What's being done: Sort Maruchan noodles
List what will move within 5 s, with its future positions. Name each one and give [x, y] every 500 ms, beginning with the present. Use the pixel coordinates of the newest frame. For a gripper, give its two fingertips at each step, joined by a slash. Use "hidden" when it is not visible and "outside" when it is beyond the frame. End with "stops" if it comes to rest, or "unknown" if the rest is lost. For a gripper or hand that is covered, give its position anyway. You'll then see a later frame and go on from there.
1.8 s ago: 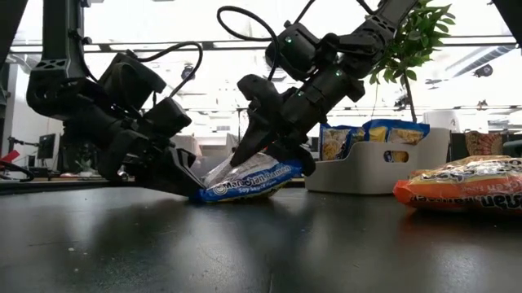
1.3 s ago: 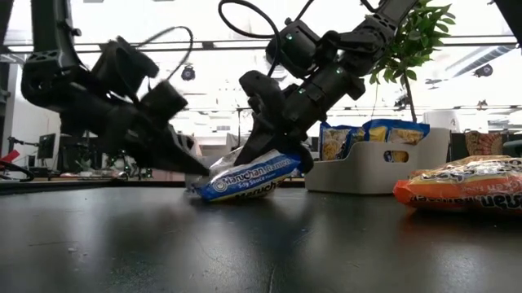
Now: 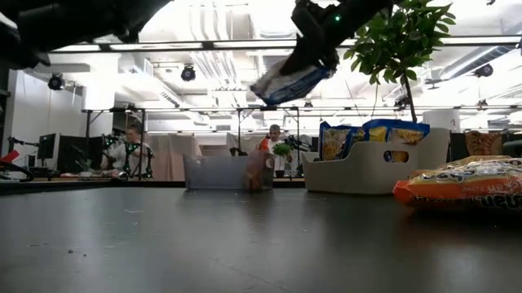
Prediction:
blue ramen packet: [292, 81] [303, 97] [314, 114] [323, 132] [321, 148] [322, 152] [322, 152] [322, 153] [321, 156] stops
left gripper: [170, 1]/[172, 0] [172, 2]/[174, 1] [175, 4]/[176, 1] [177, 5]/[177, 2] [177, 6]/[177, 3] [177, 7]/[177, 4] stops
right gripper: [279, 73]/[290, 80] [295, 88]/[303, 92] [310, 103]/[316, 104] [323, 118]/[327, 117] [323, 131]/[329, 130] [320, 130]/[333, 131] [324, 122]/[337, 123] [314, 127]/[317, 126] [312, 145]/[316, 144] [313, 147]/[317, 146] [315, 149]/[319, 148]

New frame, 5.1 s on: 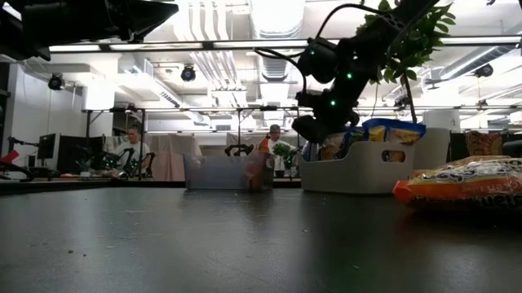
orange ramen packet: [468, 186] [468, 186] [468, 186] [468, 186] [468, 186] [390, 185] [327, 185] [303, 184] stops
left gripper: [179, 10]/[179, 7] [179, 9]/[179, 6] [179, 7]/[179, 3] [177, 4]/[177, 2] [176, 2]/[176, 0] [177, 2]/[177, 0] [177, 4]/[177, 1] [188, 31]/[189, 27] [221, 106]/[224, 101] [234, 134]/[238, 128] [247, 162]/[251, 156]
right gripper: [314, 149]/[318, 148] [308, 121]/[311, 120] [283, 64]/[287, 63] [380, 84]/[386, 83] [478, 103]/[485, 102] [380, 124]/[386, 122] [319, 140]/[325, 138] [338, 152]/[344, 152] [363, 171]/[372, 175] [348, 163]/[372, 177] [334, 155]/[373, 180]

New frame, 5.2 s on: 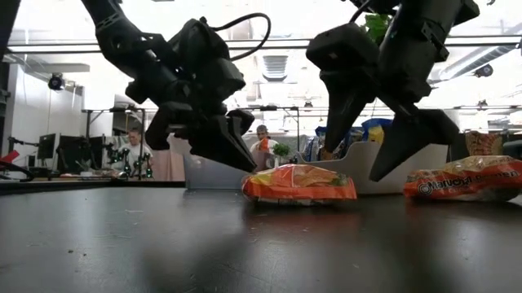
orange ramen packet: [299, 184] [296, 183] [291, 182] [286, 180] [281, 178] [277, 175] [270, 149] [262, 117] [261, 111] [261, 107] [257, 96]
left gripper: [252, 173]/[257, 167] [249, 180]/[254, 175] [245, 185]/[250, 179] [239, 167]/[244, 162] [234, 137]/[238, 132] [229, 106]/[232, 103] [231, 92]/[231, 84] [236, 83]/[231, 69] [241, 96]/[232, 104] [246, 103]/[241, 106] [245, 92]/[241, 94]
right gripper: [329, 152]/[373, 181] [313, 152]/[357, 185] [292, 153]/[336, 191] [282, 158]/[318, 189] [283, 165]/[306, 182] [283, 171]/[294, 175] [283, 151]/[289, 151] [282, 125]/[286, 122] [282, 120]/[285, 117] [283, 119]/[286, 116] [282, 113]/[287, 108]

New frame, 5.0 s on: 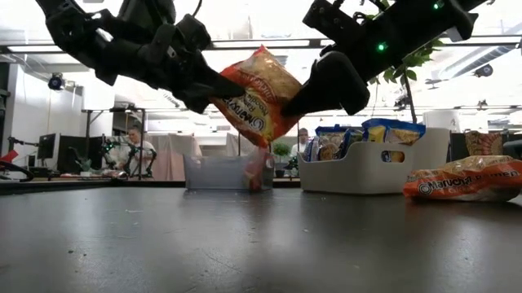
orange ramen packet: [257, 96] [232, 95] [202, 125] [203, 141] [205, 158] stops
orange ramen packet: [467, 180] [467, 180] [467, 180] [467, 180] [467, 180] [467, 180] [467, 180] [467, 180] [466, 180] [465, 181] [451, 181]
left gripper: [245, 92]/[241, 94] [221, 91]/[219, 90] [195, 118]/[198, 116] [197, 133]/[200, 131] [199, 148]/[203, 147] [190, 146]/[203, 151] [195, 122]/[205, 122] [200, 98]/[207, 93] [203, 83]/[208, 74] [203, 82]/[206, 73] [203, 79]/[206, 71]
right gripper: [282, 113]/[287, 108] [296, 82]/[300, 81] [299, 63]/[303, 63] [301, 66]/[304, 66] [303, 69]/[306, 69] [303, 69]/[306, 69] [326, 85]/[335, 93] [350, 101]/[365, 116] [383, 122]/[399, 137] [431, 149]/[442, 156] [454, 169]/[461, 169]

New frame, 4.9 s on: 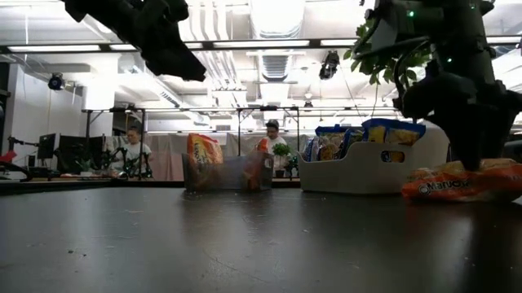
orange ramen packet: [465, 181] [395, 179] [287, 177] [261, 177] [262, 179] [280, 174] [288, 169] [290, 168] [290, 169] [293, 169] [294, 170]
left gripper: [202, 81]/[206, 72] [204, 70]/[207, 64] [204, 62]/[207, 57] [201, 99]/[204, 94] [204, 123]/[208, 119] [208, 116]/[206, 131] [212, 104]/[207, 129] [217, 102]/[209, 129] [232, 118]/[226, 147] [250, 134]/[244, 164] [256, 144]/[250, 170]
right gripper: [469, 171]/[475, 170] [393, 163]/[403, 163] [299, 147]/[307, 149] [281, 133]/[287, 136] [286, 156]/[293, 158] [306, 173]/[313, 173] [318, 180]/[324, 181] [320, 181]/[326, 182] [320, 181]/[326, 182] [320, 180]/[326, 181] [318, 177]/[324, 178]

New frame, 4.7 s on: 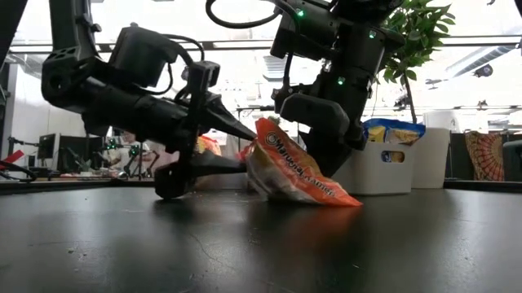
orange ramen packet: [294, 168] [294, 171] [290, 173] [276, 165] [239, 141] [226, 130] [214, 119] [217, 145] [220, 154] [223, 160] [223, 162]
left gripper: [257, 138]/[250, 168] [256, 149]/[251, 172] [251, 159]/[249, 167] [237, 135]/[235, 145] [220, 100]/[217, 106] [213, 95]/[210, 100] [206, 90]/[203, 94] [215, 117]/[211, 120] [216, 127]/[212, 130] [216, 133]/[211, 137] [220, 131]/[218, 133]
right gripper: [320, 179]/[326, 180] [316, 176]/[323, 177] [312, 163]/[318, 164] [312, 146]/[317, 148] [303, 147]/[308, 150] stops

